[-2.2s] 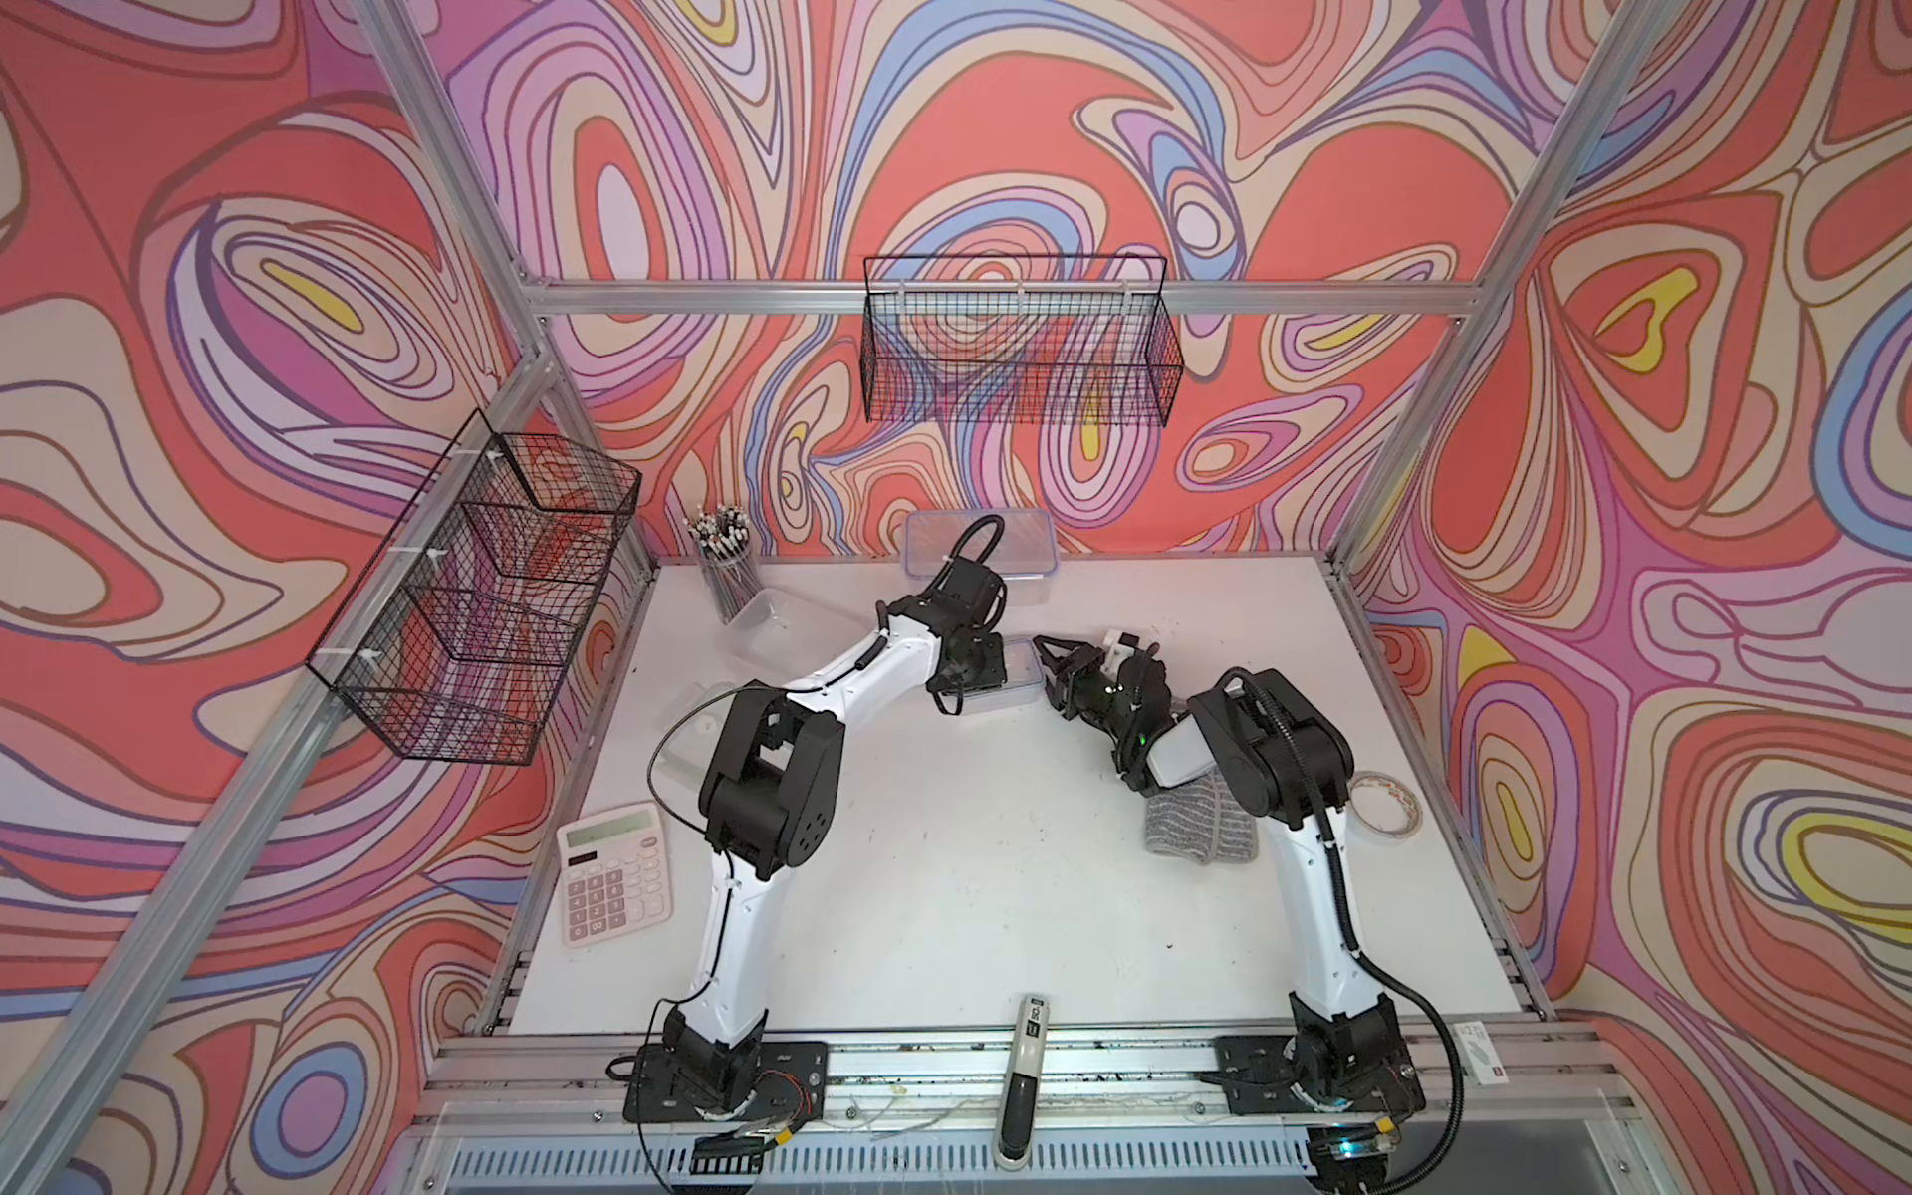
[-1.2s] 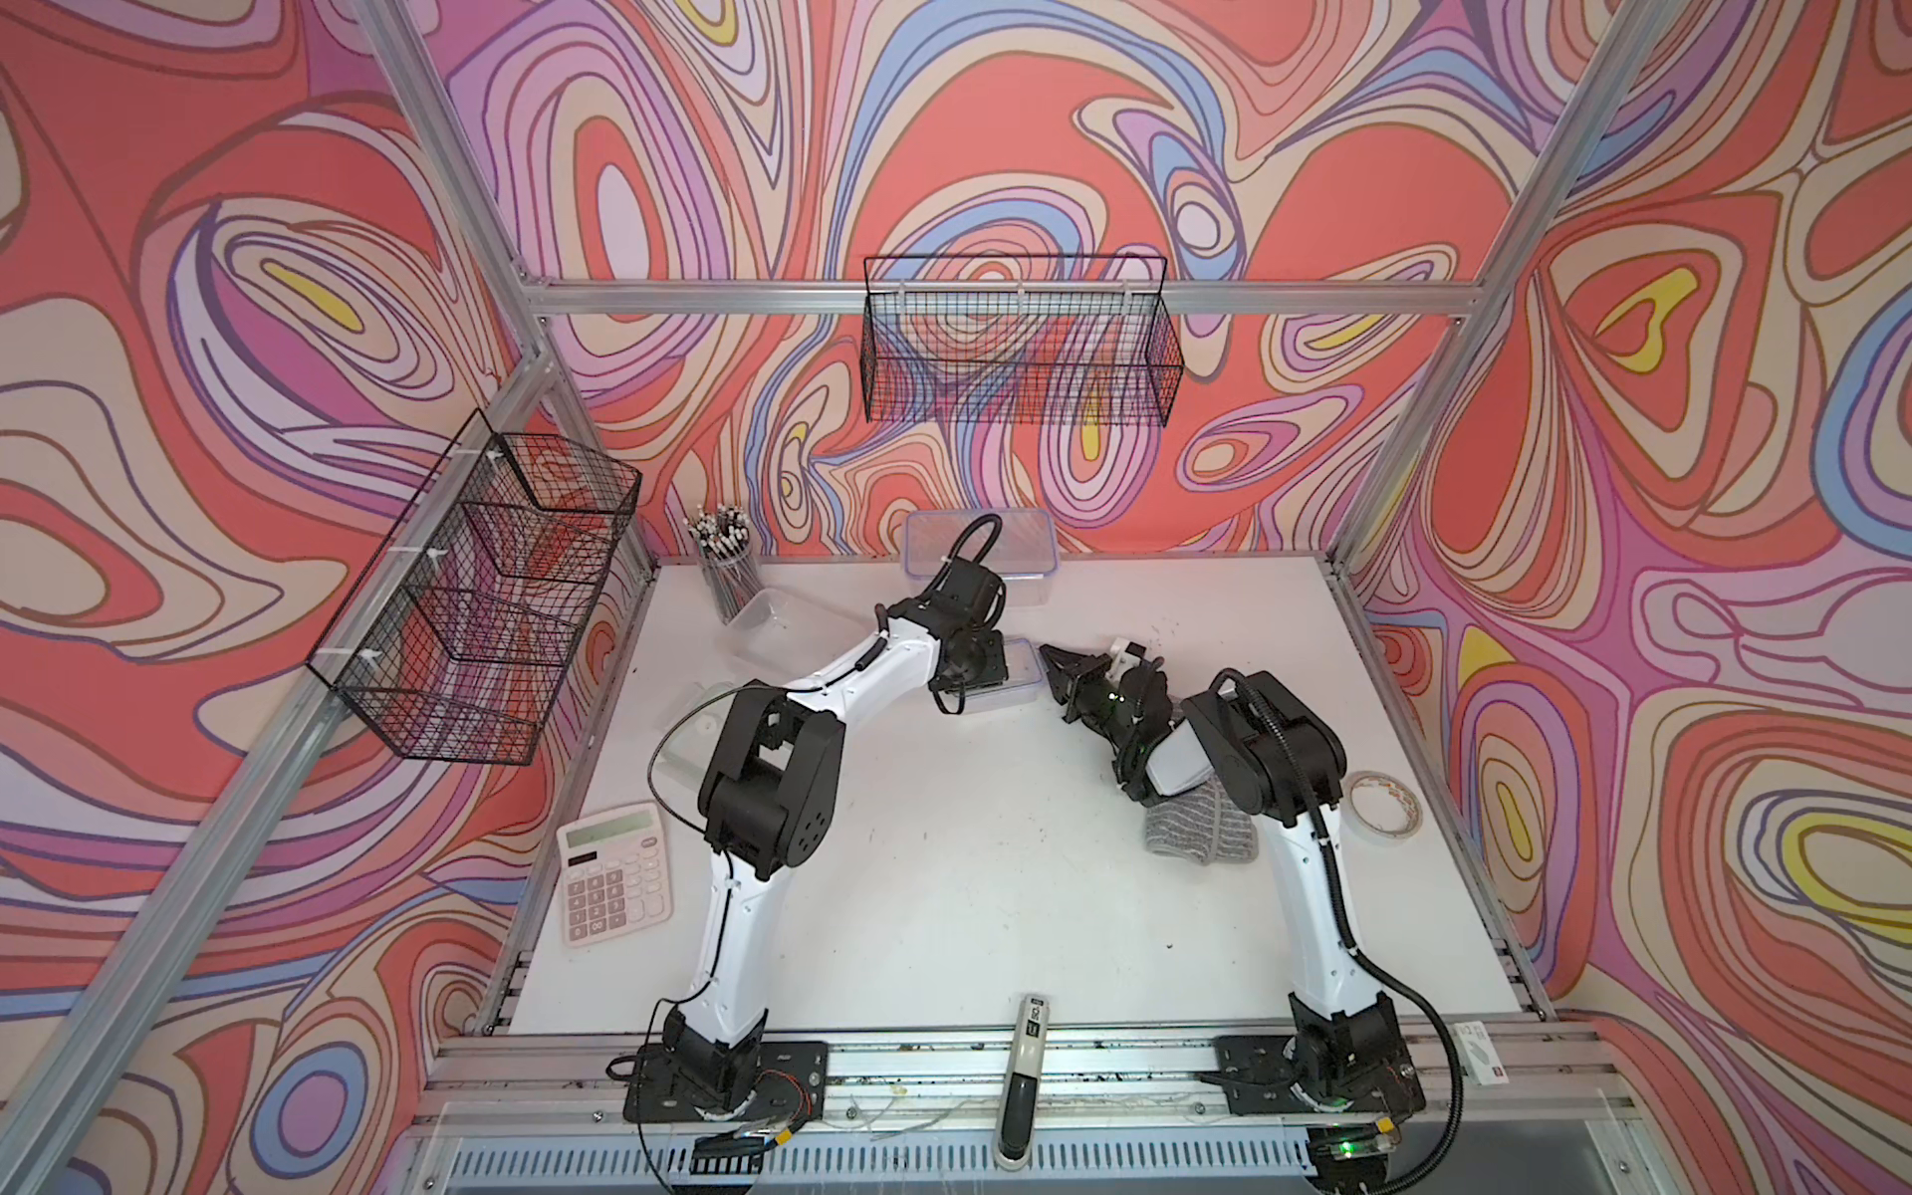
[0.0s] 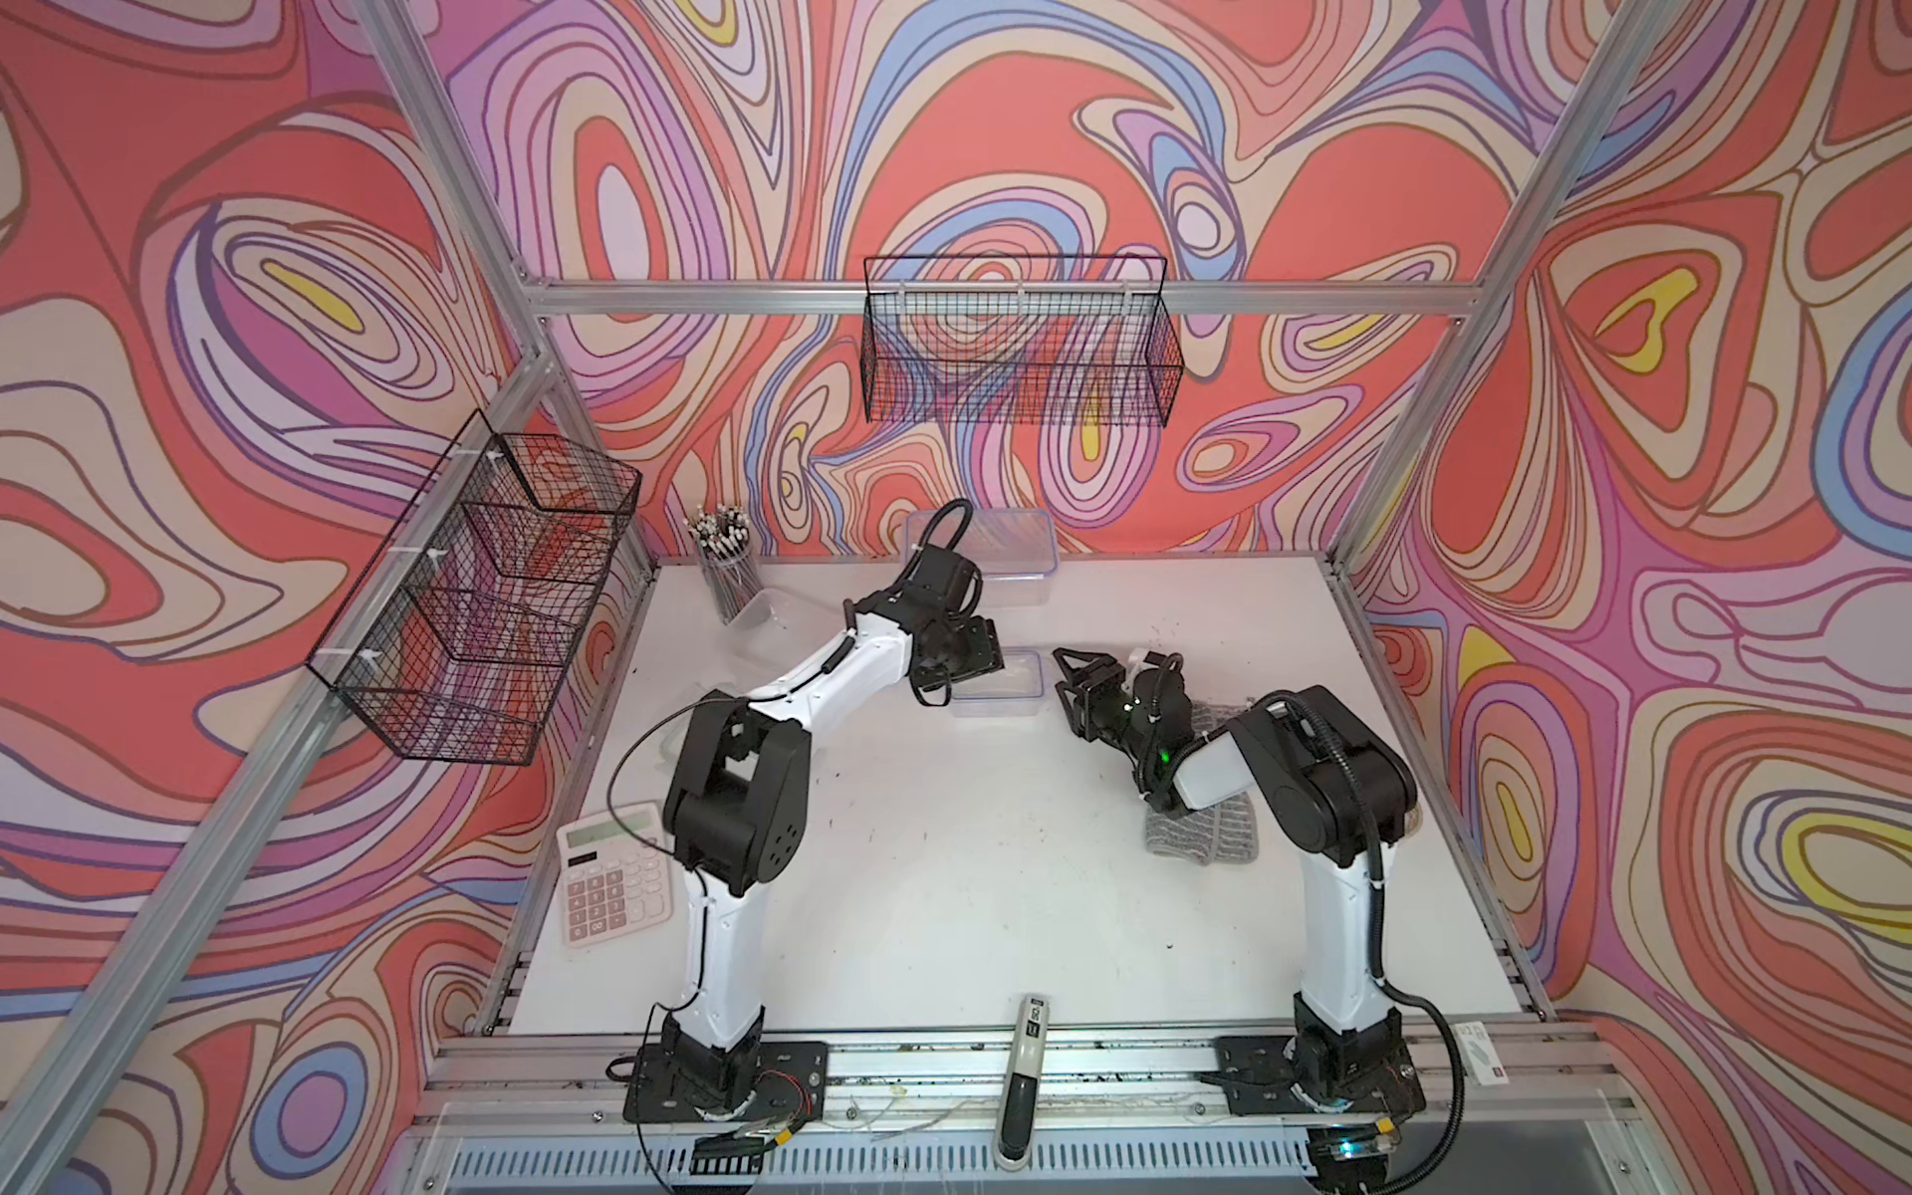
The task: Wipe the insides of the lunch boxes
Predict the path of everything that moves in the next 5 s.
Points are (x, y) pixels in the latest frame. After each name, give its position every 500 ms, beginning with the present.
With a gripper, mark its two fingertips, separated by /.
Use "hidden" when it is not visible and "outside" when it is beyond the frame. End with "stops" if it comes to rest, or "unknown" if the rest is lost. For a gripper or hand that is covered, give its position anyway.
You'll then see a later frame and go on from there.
left gripper: (995, 666)/(989, 630) (960, 651)/(947, 654) (933, 640)/(915, 674) (939, 646)/(924, 683) (949, 650)/(937, 684) (956, 651)/(947, 684) stops
right gripper: (1055, 648)/(1058, 687) (1038, 622)/(1046, 652) (1020, 612)/(1029, 638) (1001, 657)/(1001, 690) stops

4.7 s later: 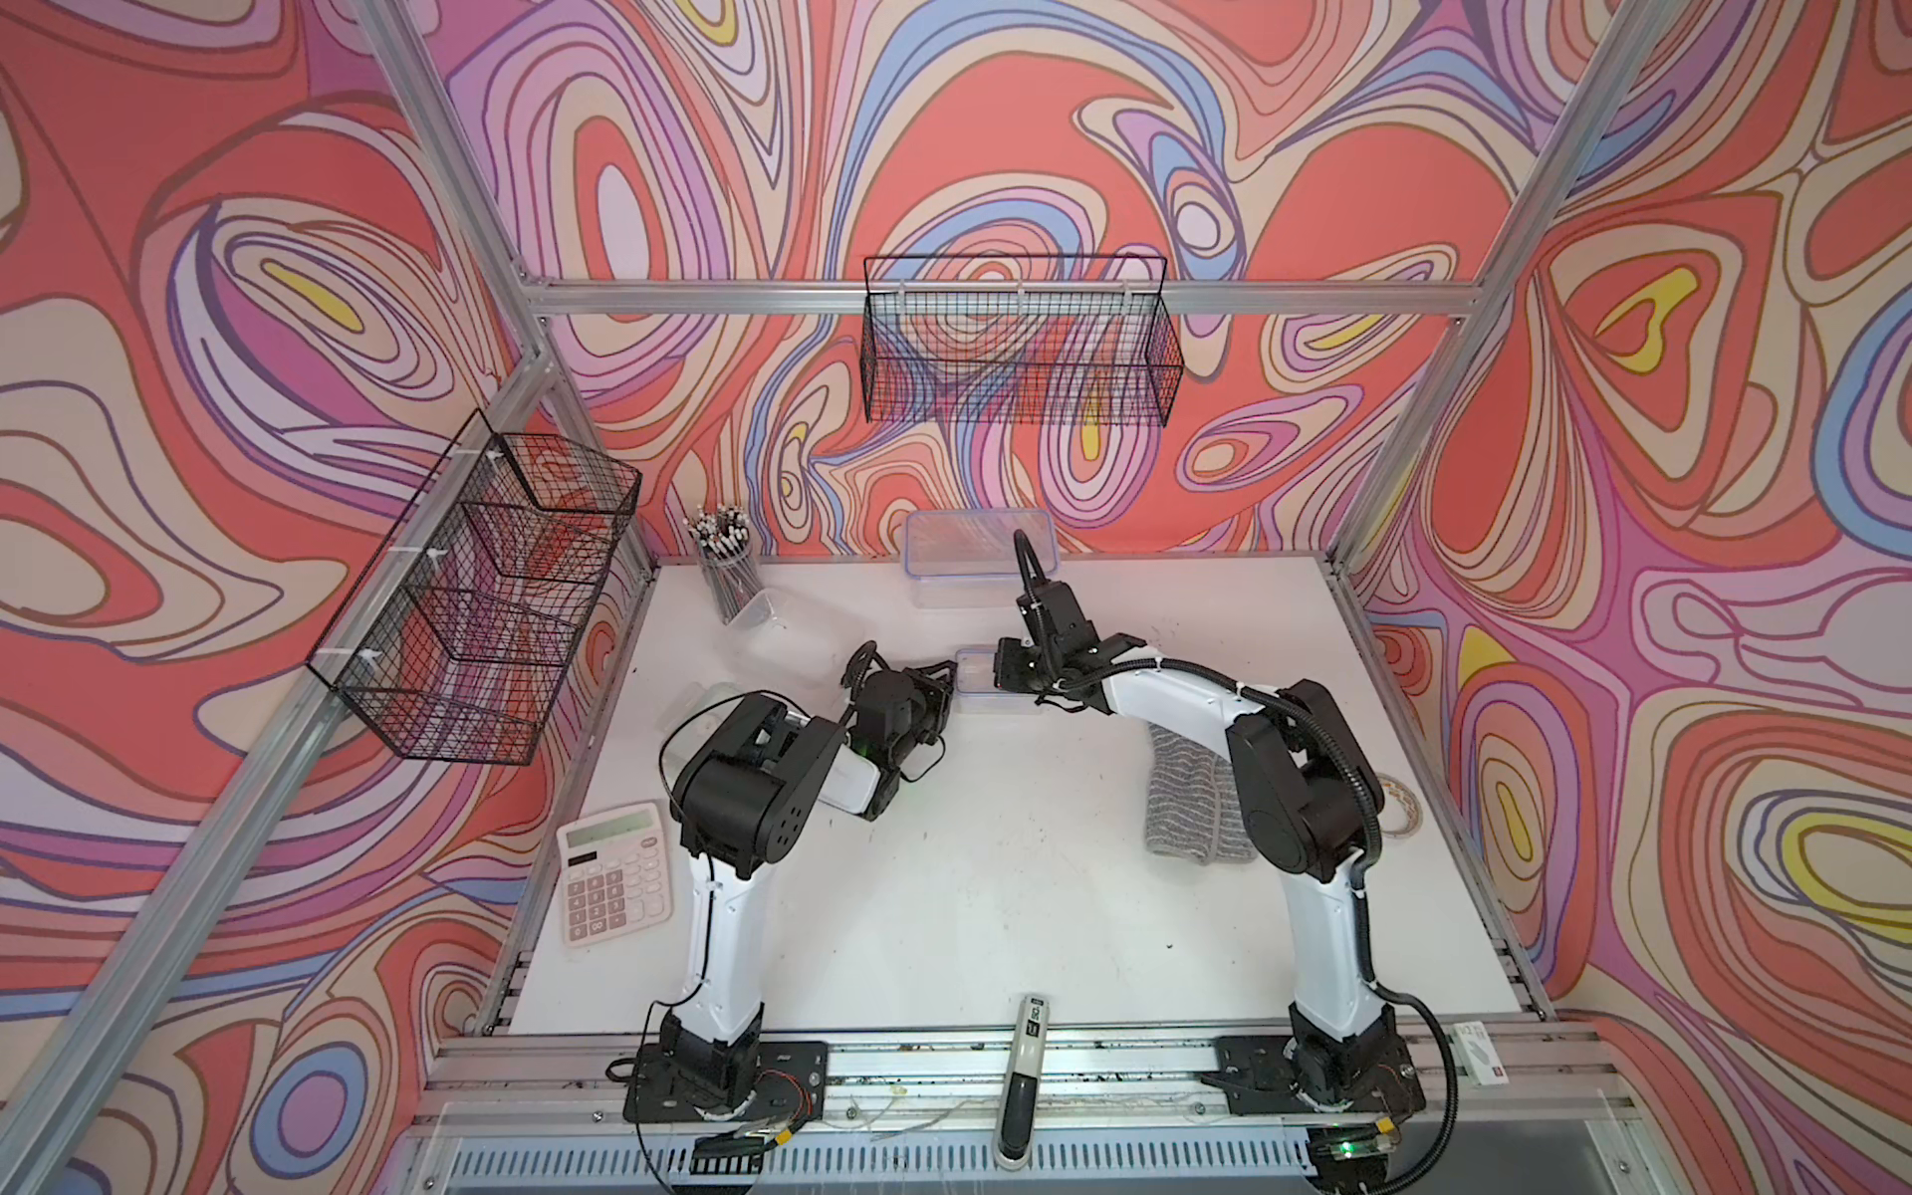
left gripper: (959, 663)/(956, 672) (962, 660)/(958, 673) (966, 656)/(961, 674) (968, 656)/(965, 675) (968, 663)/(965, 672) (971, 663)/(968, 672) (971, 654)/(965, 675) (995, 690)/(983, 708) (1028, 693)/(1010, 720) (1012, 672)/(991, 702) (995, 657)/(977, 687)
right gripper: (1004, 657)/(1004, 693) (1003, 657)/(1003, 693) (1001, 657)/(1001, 693) (1001, 657)/(1001, 693) (1000, 657)/(1000, 693) (998, 657)/(998, 693) (983, 627)/(983, 657) (1051, 612)/(1069, 630) (1034, 642)/(1058, 660) (1035, 668)/(1059, 686) (1016, 674)/(1040, 693)

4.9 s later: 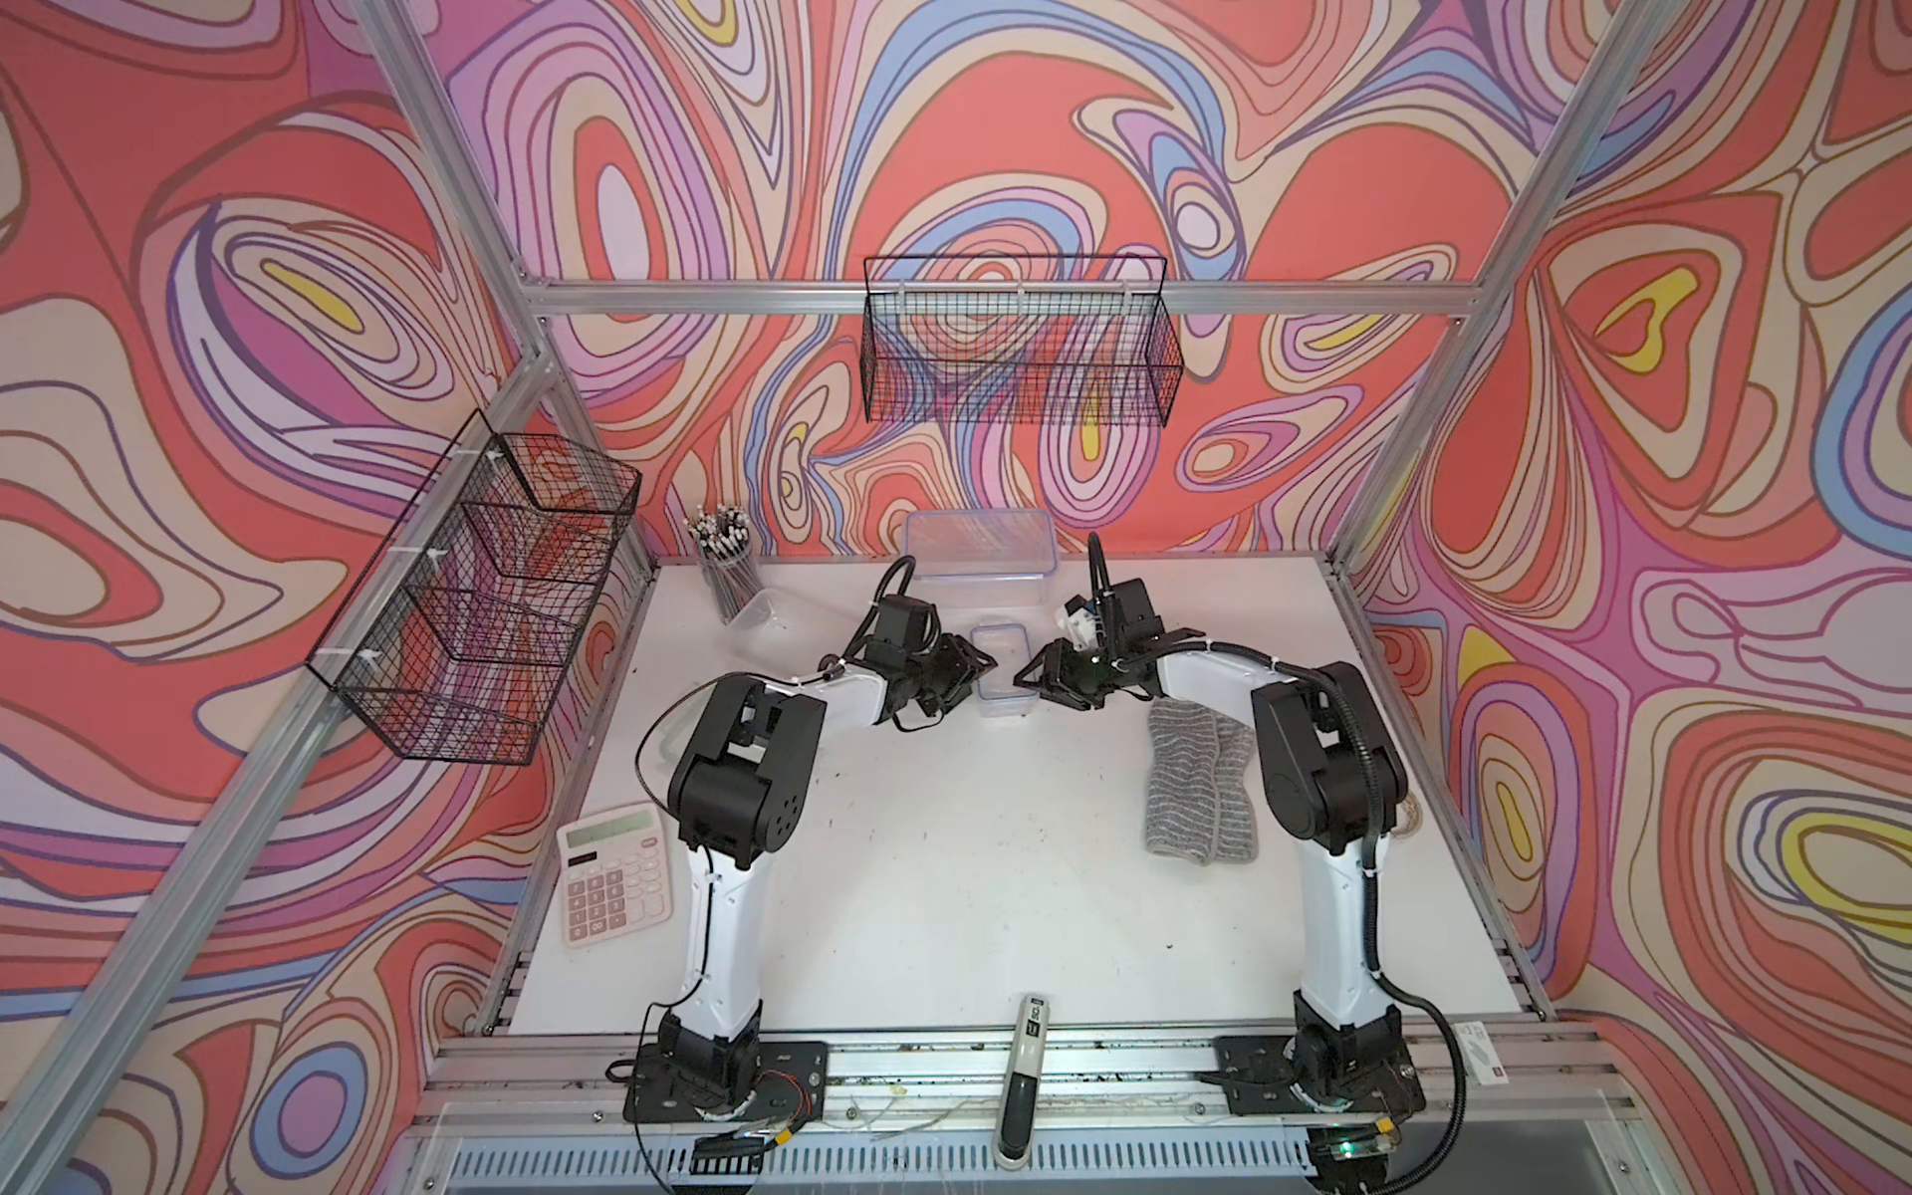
left gripper: (995, 657)/(977, 687) (998, 657)/(977, 687) (998, 657)/(977, 687) (1002, 662)/(981, 689) (1002, 661)/(981, 689) (999, 658)/(978, 687) (995, 655)/(975, 685) (986, 651)/(965, 682) (976, 647)/(955, 680) (965, 642)/(944, 678) (957, 642)/(939, 681)
right gripper: (1016, 675)/(1040, 693) (1019, 669)/(1043, 690) (1022, 651)/(1043, 684) (1030, 645)/(1047, 684) (1034, 647)/(1049, 685) (1035, 654)/(1049, 688) (1036, 662)/(1049, 690) (1040, 660)/(1052, 688) (1044, 656)/(1056, 684) (1049, 651)/(1061, 681) (1030, 654)/(1036, 687)

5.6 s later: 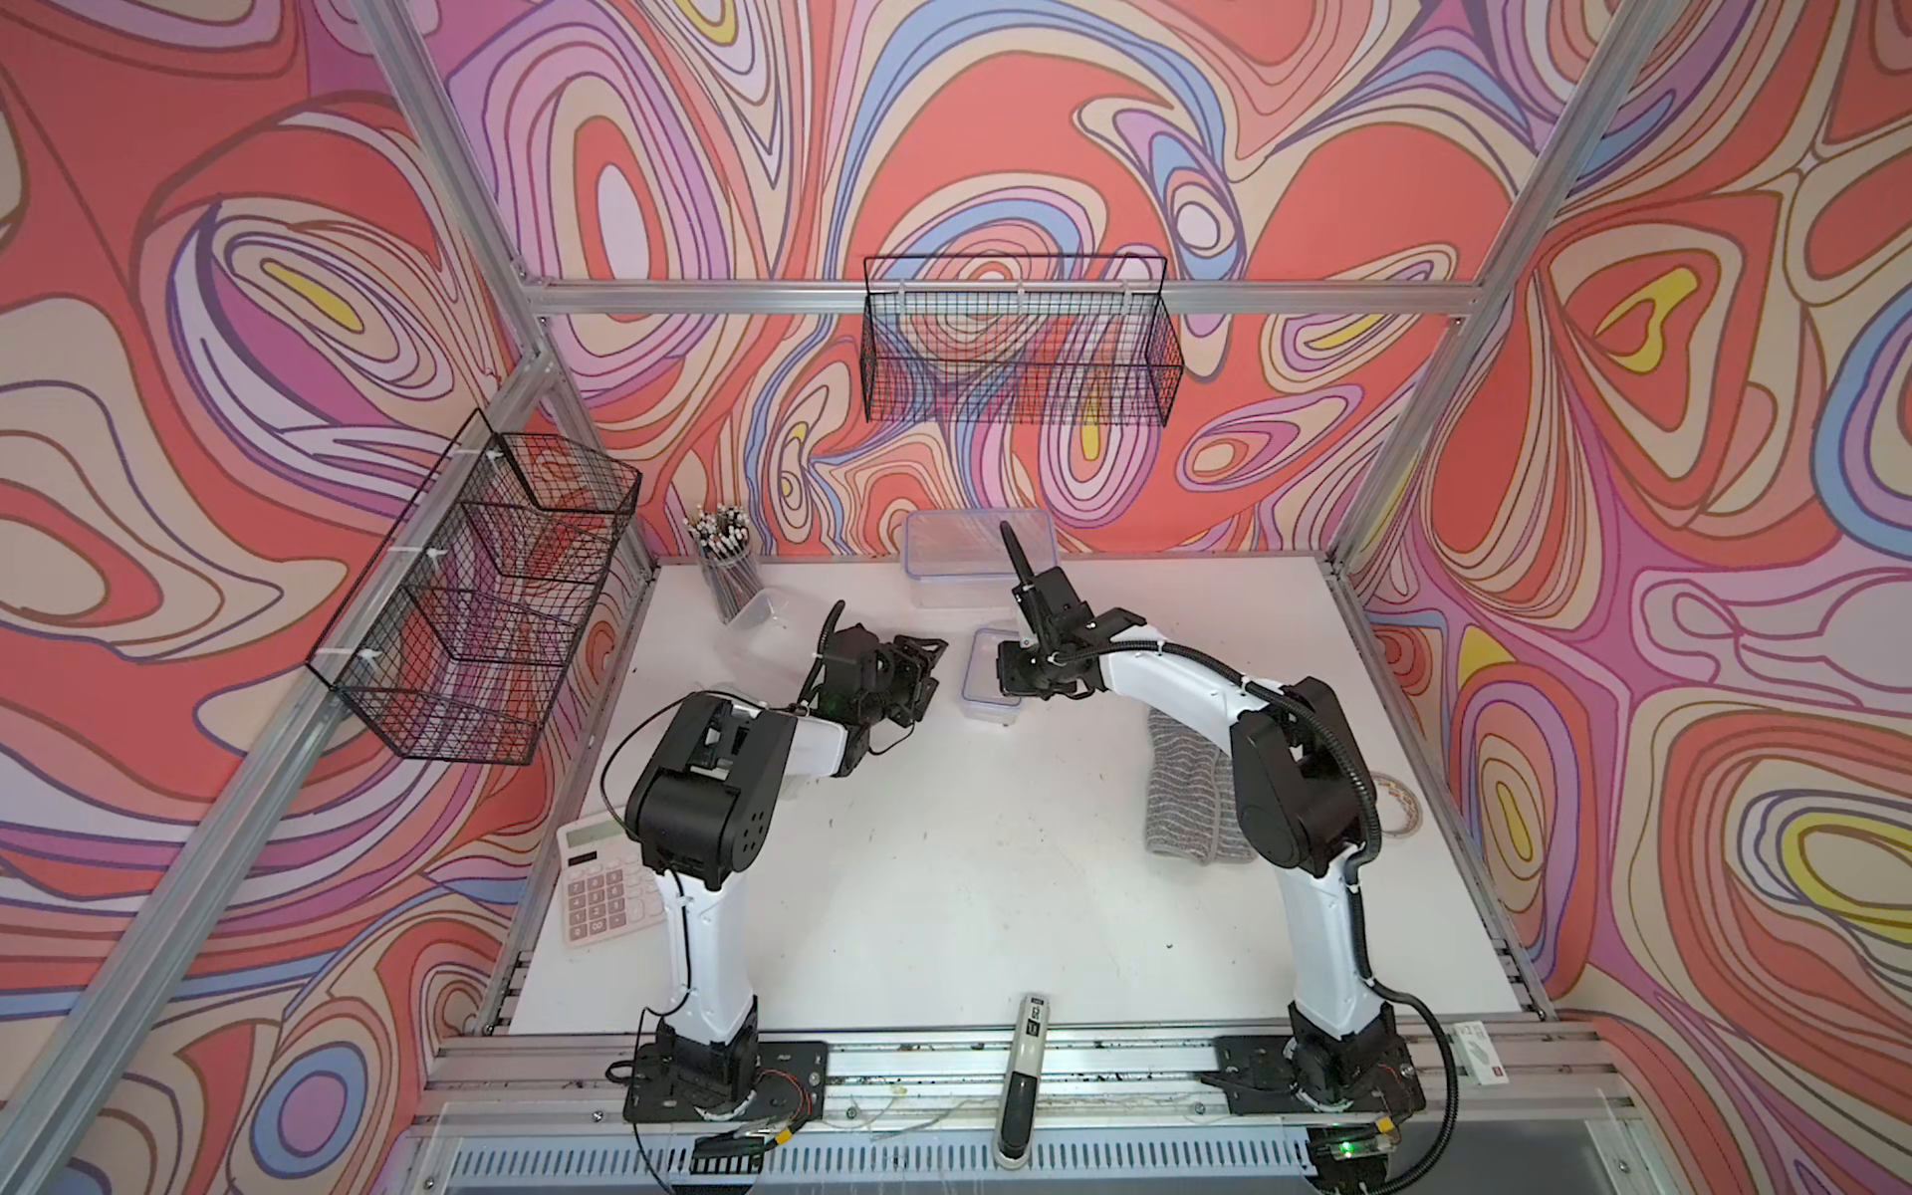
left gripper: (947, 642)/(932, 684) (962, 645)/(949, 687) (967, 653)/(959, 687) (968, 658)/(963, 681) (968, 661)/(966, 675) (972, 666)/(968, 675) (974, 667)/(971, 676) (975, 669)/(972, 678) (978, 667)/(975, 676) (982, 656)/(979, 665) (996, 630)/(991, 639)
right gripper: (1007, 657)/(1007, 693) (997, 647)/(997, 686) (995, 649)/(995, 686) (995, 651)/(995, 687) (994, 651)/(994, 687) (992, 648)/(992, 684) (992, 648)/(992, 684) (992, 648)/(992, 684) (994, 646)/(994, 682) (1007, 633)/(1007, 669) (1046, 613)/(1046, 647)

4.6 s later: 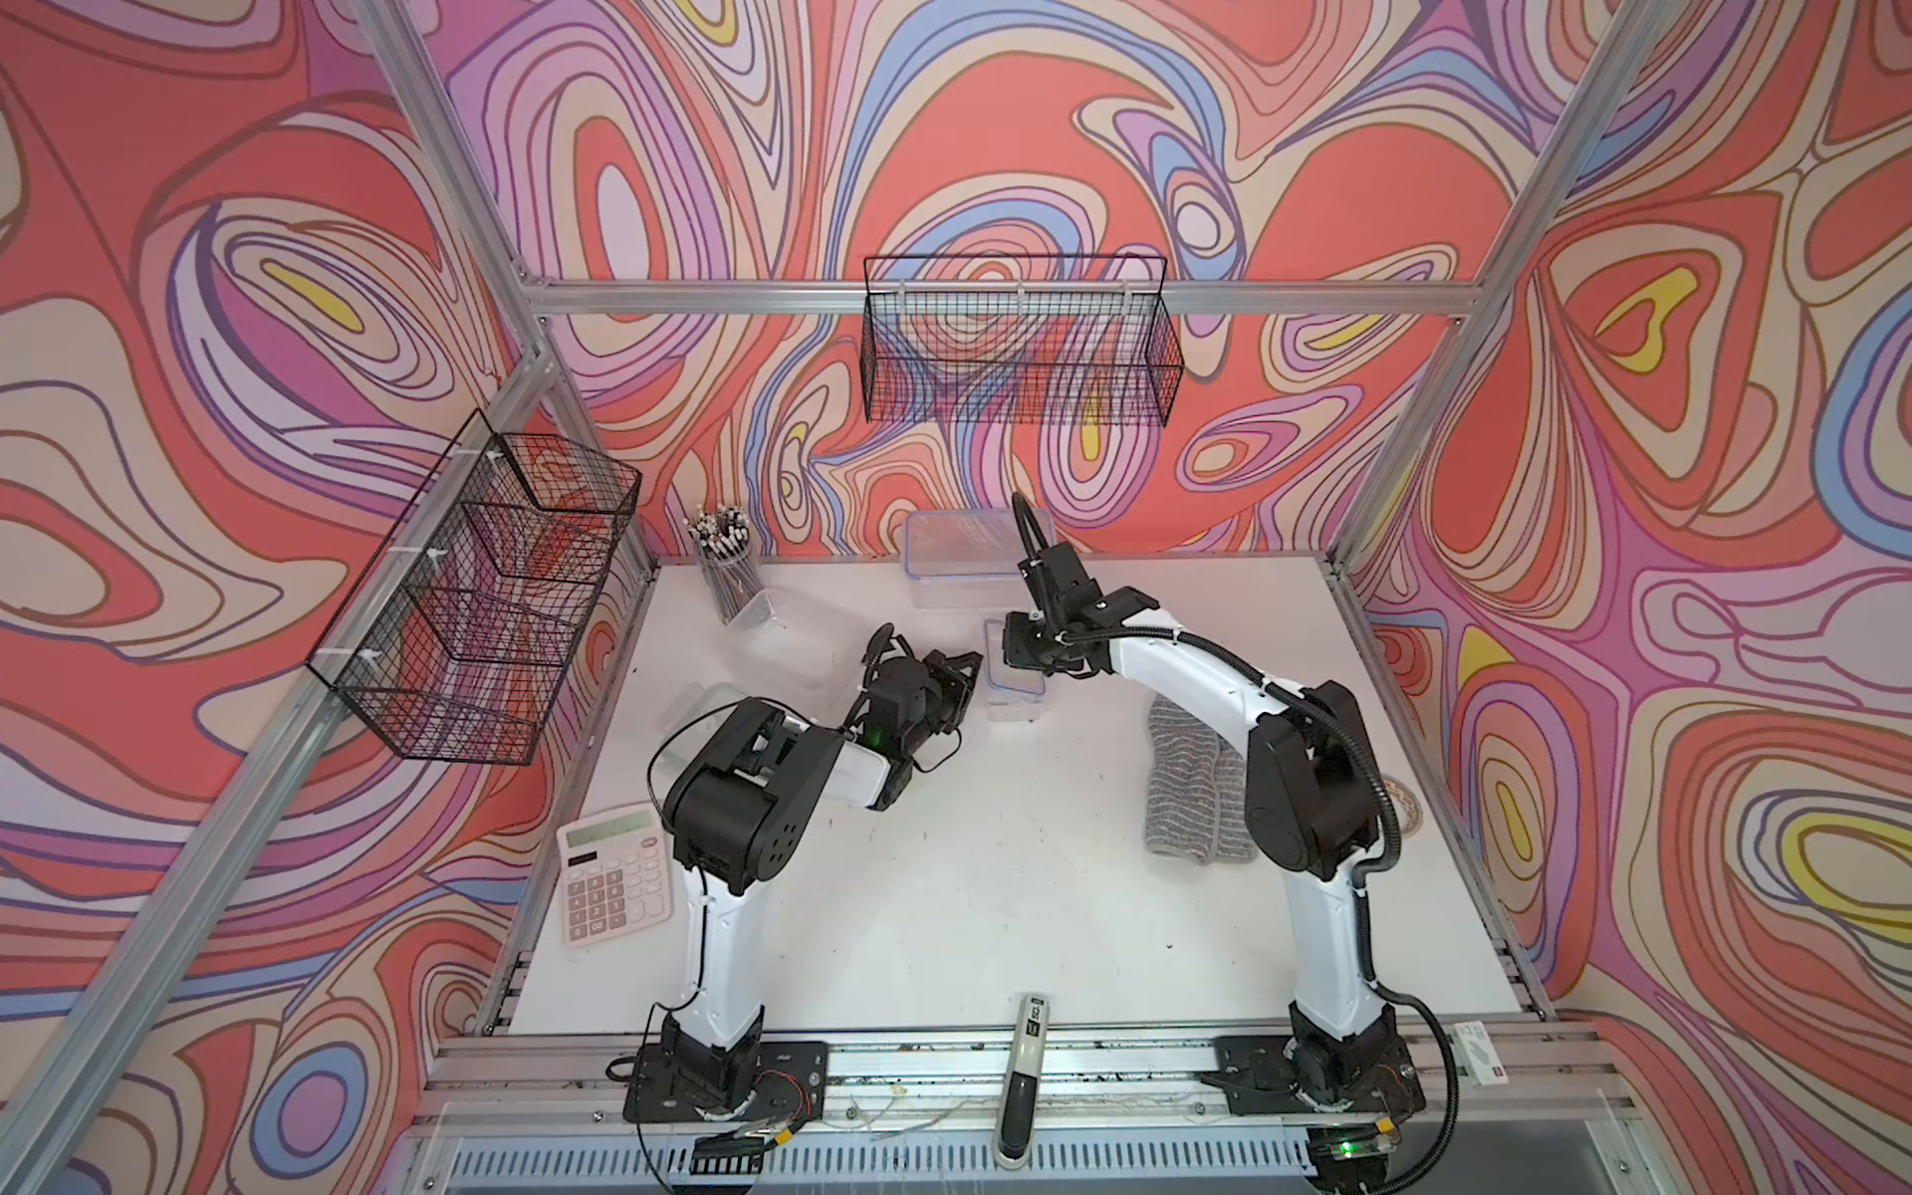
clear lid with blue rim: (1013, 657) (1010, 641) (1043, 621) (991, 652) (929, 696) (808, 821) (777, 878) stops
left gripper: (983, 654)/(980, 663) (999, 624)/(994, 633) (1040, 603)/(1034, 615) (1000, 632)/(994, 644) (947, 674)/(940, 685) (826, 793)/(817, 795) (816, 841)/(806, 838) (832, 853)/(810, 847) (841, 860)/(805, 854) (863, 842)/(819, 839) (933, 722)/(902, 733)
right gripper: (1010, 630)/(1010, 666) (1055, 609)/(1055, 643) (1087, 606)/(1087, 642) (1095, 614)/(1097, 650) (1100, 621)/(1103, 657) (1087, 622)/(1090, 658) (1085, 624)/(1088, 660) (1088, 626)/(1091, 662) (1089, 628)/(1092, 664) (1103, 643)/(1111, 676) (1159, 707)/(1191, 727)

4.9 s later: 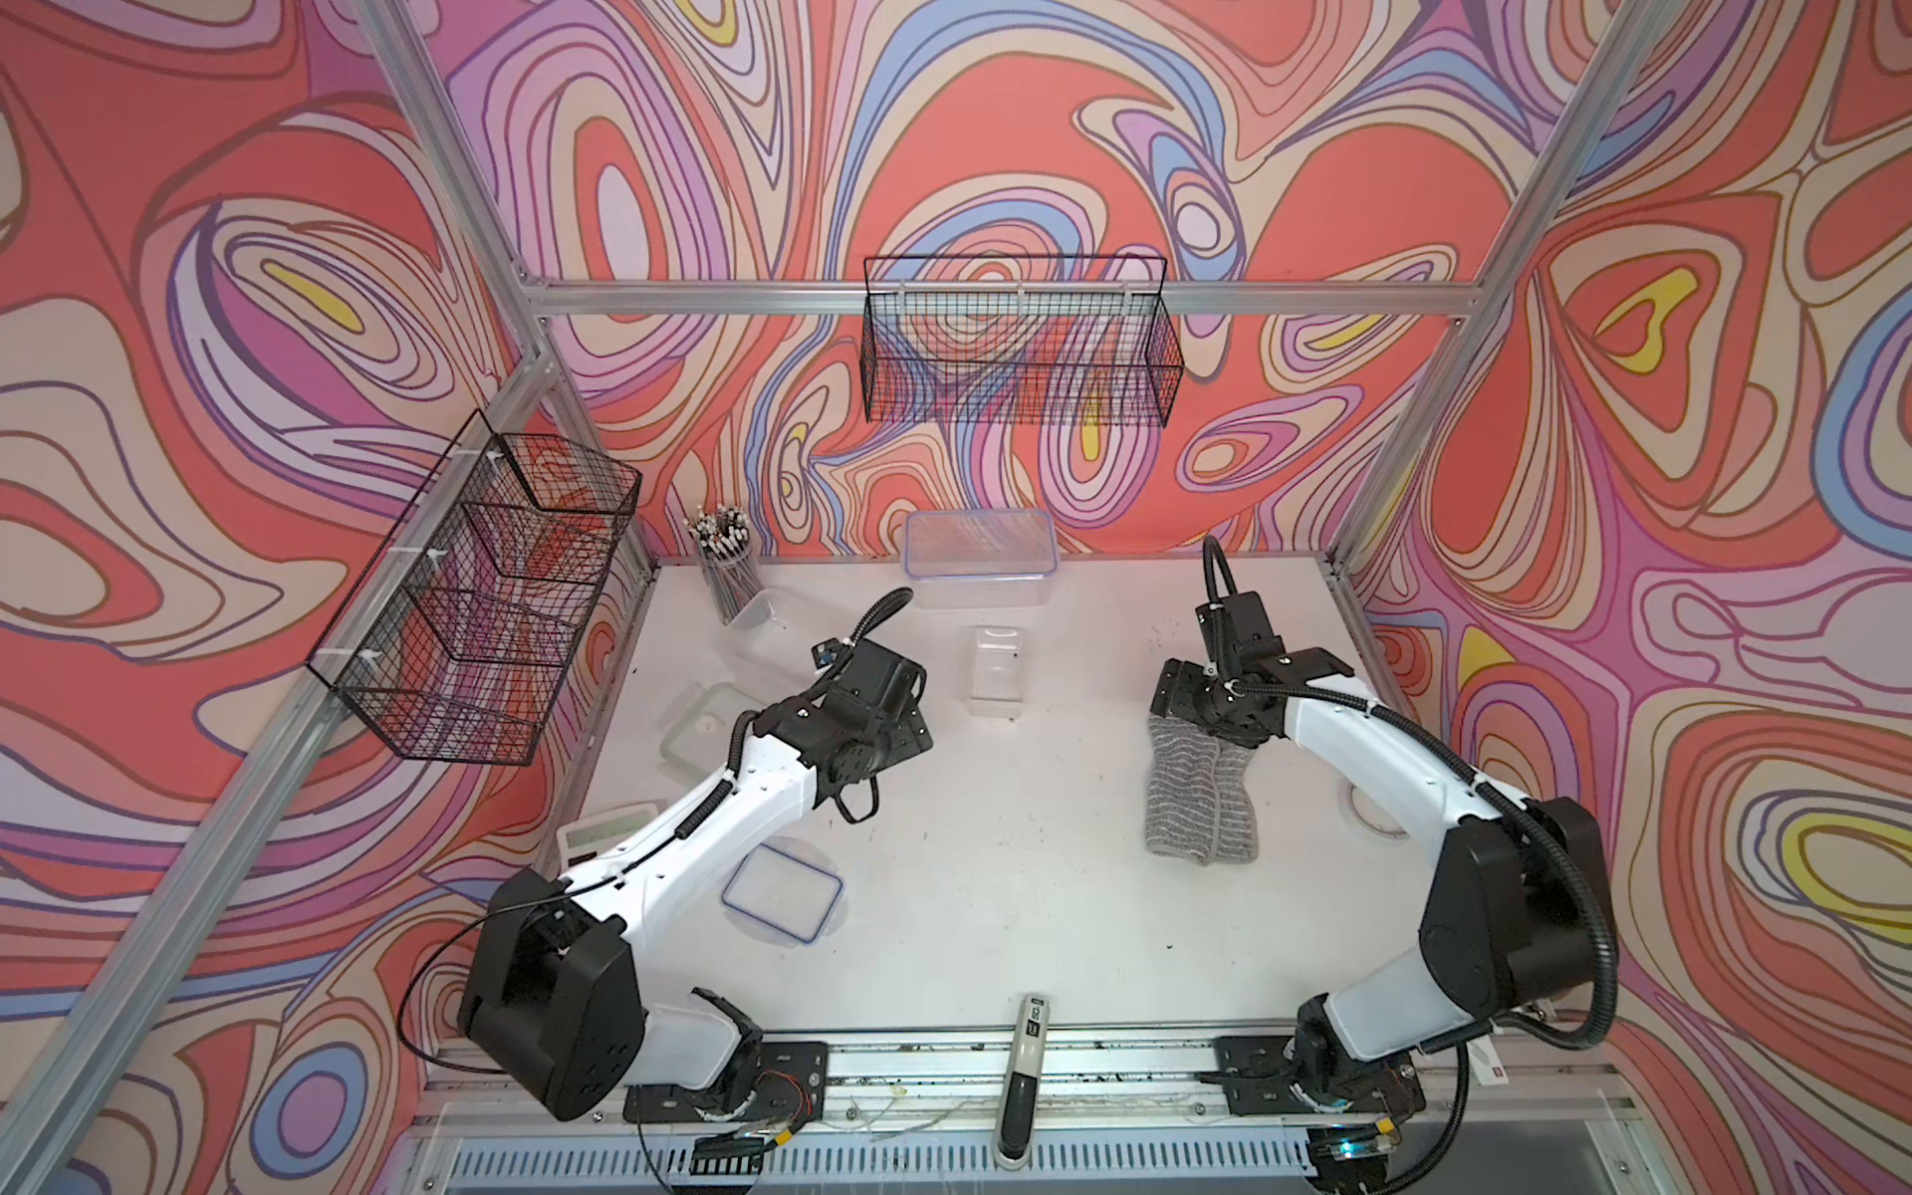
small clear lunch box: (995, 669) (995, 669) (995, 669) (996, 670) (999, 675) (1001, 688) (993, 712) (989, 736) (994, 749) (1002, 757) (1007, 766)
grey striped cloth: (1201, 780) (1187, 761) (1156, 714) (1097, 633) (1041, 615) (1014, 626) (996, 675) (987, 725) (992, 749) (1002, 757) (1009, 764)
left gripper: (929, 735)/(896, 747) (953, 675)/(930, 681) (973, 655)/(952, 661) (983, 659)/(963, 663) (983, 676)/(969, 676) (981, 695)/(972, 695) (974, 724)/(965, 724) (969, 738)/(960, 738) (973, 750)/(964, 750) (981, 760)/(972, 760) (988, 767)/(979, 767)
right gripper: (1159, 699)/(1186, 720) (1160, 707)/(1196, 723) (1162, 661)/(1173, 673) (1099, 597)/(1105, 607) (1040, 580)/(1046, 592) (1011, 596)/(1017, 608) (996, 656)/(999, 668) (990, 714)/(993, 726) (986, 737)/(992, 746) (998, 743)/(1004, 752) (1006, 749)/(1012, 758)

